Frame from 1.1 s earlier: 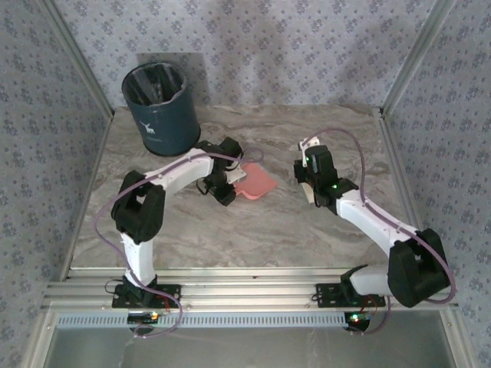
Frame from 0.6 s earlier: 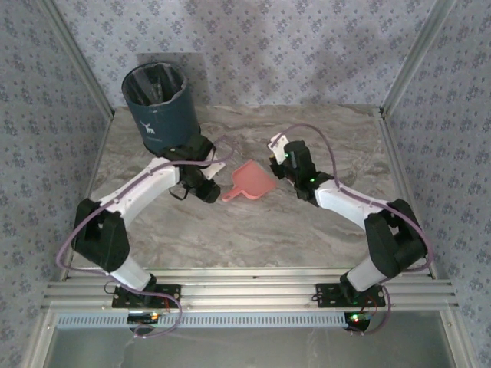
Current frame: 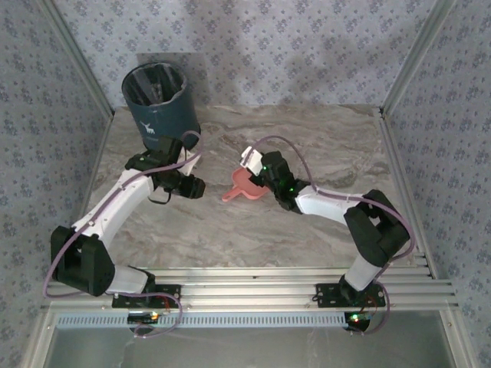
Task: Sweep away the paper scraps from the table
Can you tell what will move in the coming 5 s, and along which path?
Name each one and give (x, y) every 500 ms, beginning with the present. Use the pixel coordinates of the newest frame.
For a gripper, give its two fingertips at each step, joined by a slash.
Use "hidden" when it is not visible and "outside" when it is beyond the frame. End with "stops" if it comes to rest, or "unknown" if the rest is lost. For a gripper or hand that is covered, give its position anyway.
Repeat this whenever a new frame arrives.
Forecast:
robot's left gripper: (191, 189)/(202, 191) (191, 188)/(201, 191) (191, 189)/(201, 191) (191, 189)/(201, 191) (190, 189)/(201, 191) (189, 188)/(200, 191) (184, 185)/(196, 187) (164, 177)/(176, 178) (146, 174)/(159, 173) (132, 177)/(148, 175) (130, 182)/(150, 177)
robot's right gripper: (252, 162)/(256, 157) (246, 174)/(249, 169) (241, 184)/(246, 176) (240, 195)/(246, 184) (239, 202)/(248, 186) (240, 208)/(250, 190) (238, 201)/(251, 183) (255, 182)/(275, 170) (291, 168)/(314, 163) (330, 169)/(356, 170) (338, 178)/(364, 181)

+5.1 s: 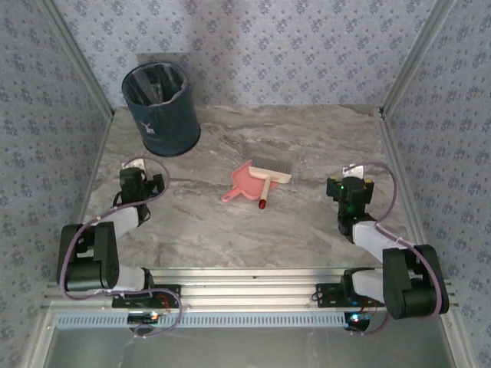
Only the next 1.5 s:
robot's left gripper: (134, 182)/(156, 177) (142, 176)/(165, 174) stops
robot's right gripper: (337, 178)/(363, 181) (334, 175)/(359, 178) (331, 177)/(356, 179) (330, 171)/(356, 173)

